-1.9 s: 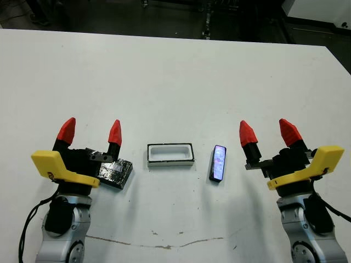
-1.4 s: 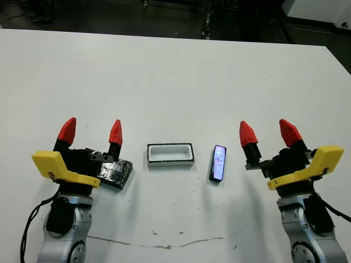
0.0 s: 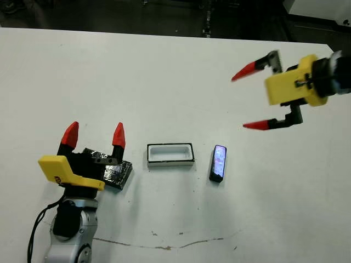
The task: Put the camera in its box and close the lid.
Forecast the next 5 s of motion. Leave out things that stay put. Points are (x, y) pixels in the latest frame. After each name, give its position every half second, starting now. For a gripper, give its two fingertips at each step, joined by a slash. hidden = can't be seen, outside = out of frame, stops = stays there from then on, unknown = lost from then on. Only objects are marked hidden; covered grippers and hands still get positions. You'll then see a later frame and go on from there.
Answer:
left gripper: (76, 122)/(121, 123) (79, 125)/(123, 125) (78, 130)/(123, 129) (81, 133)/(125, 131) (83, 136)/(127, 133) (84, 138)/(128, 135) (85, 140)/(129, 136) (87, 143)/(131, 138) (89, 144)/(132, 140) stops
right gripper: (243, 125)/(231, 81) (243, 151)/(217, 118) (247, 159)/(211, 136) (244, 162)/(206, 143) (238, 162)/(206, 147) (231, 159)/(212, 149) (226, 156)/(214, 151) (236, 158)/(208, 148) (243, 159)/(201, 147) (239, 164)/(197, 152) (231, 167)/(201, 158)

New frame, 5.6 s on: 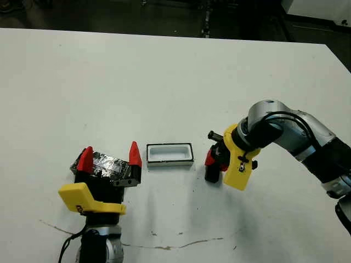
small black camera: (214, 164) (213, 163) (220, 97) (214, 101) (191, 110) (178, 118) (178, 130) (177, 138) (177, 140) (176, 144) (175, 146)
left gripper: (90, 146)/(134, 141) (89, 145)/(132, 140) (82, 142)/(126, 136) (83, 138)/(127, 134) (82, 138)/(126, 134) (80, 137)/(124, 134) (79, 137)/(123, 133) (78, 137)/(123, 133) (79, 137)/(124, 134) stops
right gripper: (220, 170)/(205, 164) (219, 170)/(204, 164) (218, 107)/(211, 95) (211, 108)/(211, 93) (188, 117)/(188, 102) (175, 126)/(174, 110) (174, 137)/(174, 121) (173, 145)/(173, 129) (173, 147)/(172, 132) (172, 151)/(171, 136) (172, 154)/(170, 139)

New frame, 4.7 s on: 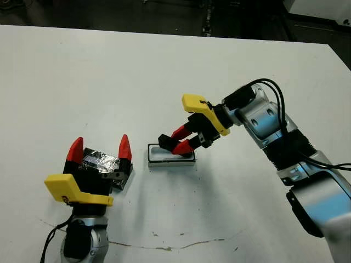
small black camera: (175, 145) (175, 147) (175, 148) (174, 149) (173, 149) (172, 148) (171, 152) stops
left gripper: (81, 137)/(125, 135) (81, 137)/(125, 135) (81, 137)/(125, 135) (81, 137)/(125, 135) (82, 137)/(126, 135) (82, 138)/(126, 135) (82, 138)/(126, 135) (81, 138)/(125, 135) (79, 137)/(123, 135) (78, 137)/(122, 134) (74, 114)/(112, 131)
right gripper: (172, 153)/(171, 138) (171, 155)/(169, 140) (171, 155)/(169, 141) (170, 156)/(169, 141) (170, 156)/(168, 141) (177, 158)/(172, 137) (185, 161)/(177, 131) (205, 151)/(204, 126) (228, 137)/(236, 120) (250, 123)/(269, 114) (260, 124)/(274, 119)

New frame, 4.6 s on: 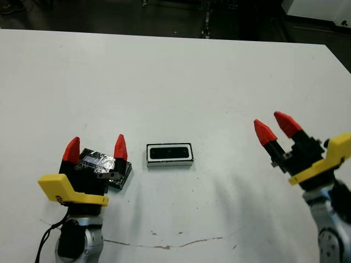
left gripper: (77, 137)/(121, 134) (73, 108)/(109, 130) (68, 80)/(98, 126) (104, 107)/(87, 156) (122, 140)/(98, 181) (124, 145)/(101, 184) (125, 149)/(103, 186) (126, 153)/(104, 189) (125, 156)/(104, 191) (124, 159)/(103, 192) (122, 159)/(105, 190)
right gripper: (255, 120)/(275, 112) (261, 125)/(274, 121) (268, 130)/(272, 129) (268, 131)/(272, 130) (267, 134)/(271, 133) stops

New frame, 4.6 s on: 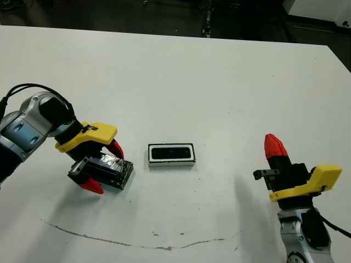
glossy black box lid: (103, 168) (103, 168) (103, 168) (105, 164) (116, 148) (128, 148) (136, 148) (139, 149) (141, 151) (144, 152) (151, 152)
left gripper: (123, 159)/(103, 193) (122, 159)/(105, 190) (121, 158)/(107, 186) (121, 153)/(112, 179) (127, 134)/(127, 160) (137, 133)/(139, 159) (144, 133)/(148, 158) (147, 135)/(151, 159) (150, 137)/(154, 161) (152, 139)/(157, 162) (159, 139)/(163, 163)

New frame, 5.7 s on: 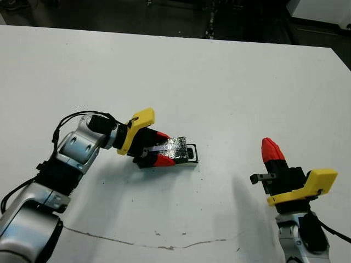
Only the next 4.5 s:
glossy black box lid: (162, 152) (172, 152) (177, 152) (177, 154) (176, 155) (172, 155) (168, 155) (172, 155) stops
left gripper: (170, 138)/(175, 163) (181, 138)/(186, 163) (185, 139)/(190, 163) (186, 141)/(190, 165) (191, 141)/(194, 169) (196, 138)/(200, 172) (193, 136)/(197, 172) (140, 140)/(149, 172) (102, 115)/(123, 141) (111, 99)/(136, 112)

